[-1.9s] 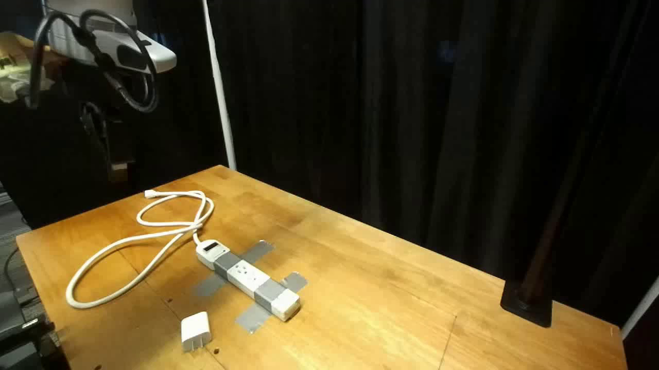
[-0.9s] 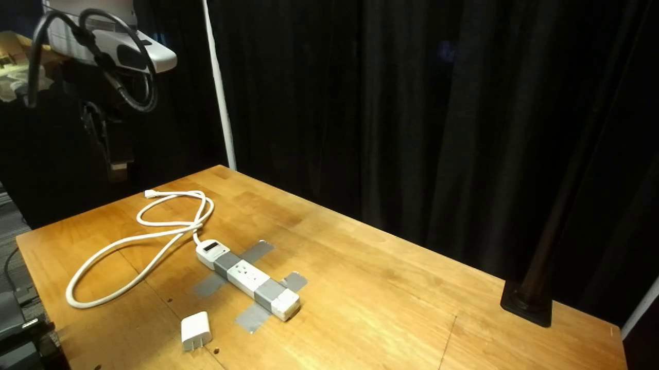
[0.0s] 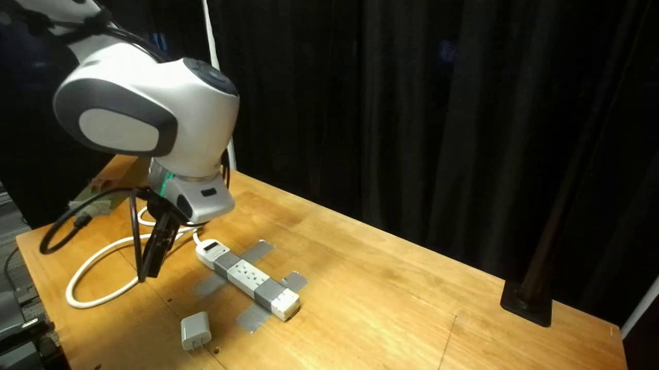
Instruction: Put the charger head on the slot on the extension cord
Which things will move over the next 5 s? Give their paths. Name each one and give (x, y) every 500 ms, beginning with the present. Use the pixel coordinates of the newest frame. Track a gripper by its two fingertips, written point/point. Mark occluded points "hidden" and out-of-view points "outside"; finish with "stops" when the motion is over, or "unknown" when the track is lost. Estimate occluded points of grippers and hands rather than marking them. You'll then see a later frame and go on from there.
white charger head: (196, 331) (196, 331) (196, 331) (196, 331) (196, 331) (201, 328) (206, 326) (199, 312) (201, 289) (216, 265) (231, 242)
gripper: (151, 276)/(167, 238) (169, 293)/(199, 257) (167, 305)/(206, 271) (175, 315)/(215, 280) (176, 329)/(221, 293) (181, 333)/(222, 302) (190, 331)/(214, 313) (184, 323)/(207, 305) (171, 275)/(192, 257) (190, 218)/(209, 202) (208, 211)/(225, 196)

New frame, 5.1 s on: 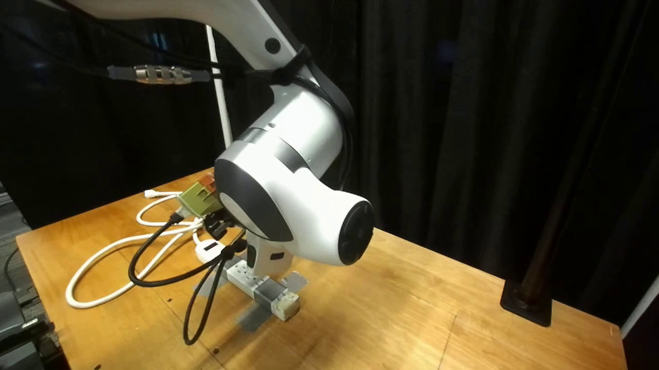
white charger head: (233, 238) hidden hidden hidden hidden hidden hidden hidden hidden (207, 308) (207, 307)
gripper: (208, 212)/(225, 197) (206, 236)/(225, 221) (224, 270)/(242, 255) (239, 253)/(257, 239) (223, 218)/(243, 206) (190, 268)/(211, 253) (181, 311)/(202, 294) (185, 322)/(210, 300) (192, 336)/(227, 297) (189, 330)/(222, 294) (192, 319)/(221, 289)

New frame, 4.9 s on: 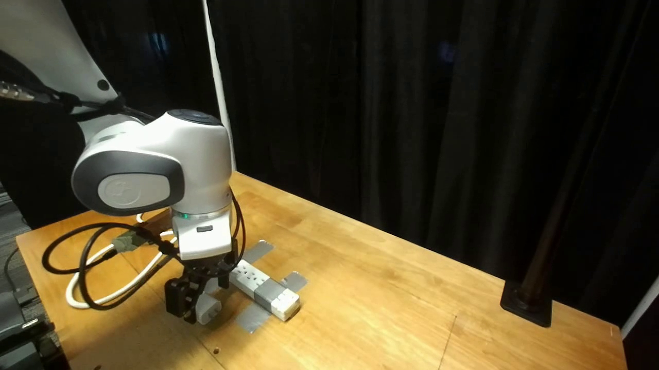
white charger head: (207, 307) (206, 303) (206, 303) (212, 302) (213, 269) (218, 235) (218, 249) (229, 265) (241, 261) (233, 243) (227, 244)
gripper: (191, 321)/(222, 288) (184, 317)/(212, 289) (183, 317)/(209, 291) (195, 314)/(212, 296) (195, 281)/(213, 264) (206, 223)/(226, 208) (204, 216)/(224, 203) (197, 262)/(215, 246) (212, 257)/(227, 240) (207, 242)/(223, 225) (204, 249)/(221, 234)

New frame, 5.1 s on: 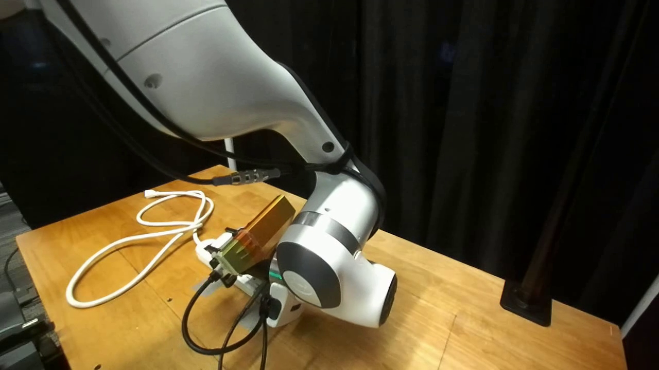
white charger head: (227, 247) (235, 252) (235, 254) stops
gripper: (207, 252)/(223, 237) (218, 257)/(234, 242) (219, 257)/(235, 243) (216, 259)/(233, 245) (217, 261)/(234, 246) (216, 263)/(237, 246) (223, 275)/(255, 247) (243, 250)/(268, 218) (232, 232)/(249, 200) (231, 240)/(234, 221) (256, 225)/(256, 224)

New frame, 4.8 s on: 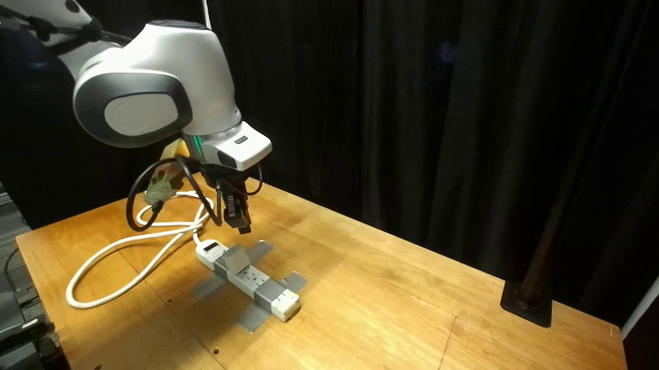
gripper: (246, 233)/(246, 225) (257, 233)/(257, 233) (234, 245)/(234, 245) (227, 246)/(227, 246) (229, 247)/(229, 246) (229, 245)/(229, 244) (232, 251)/(232, 250) (234, 252)/(234, 251) stops

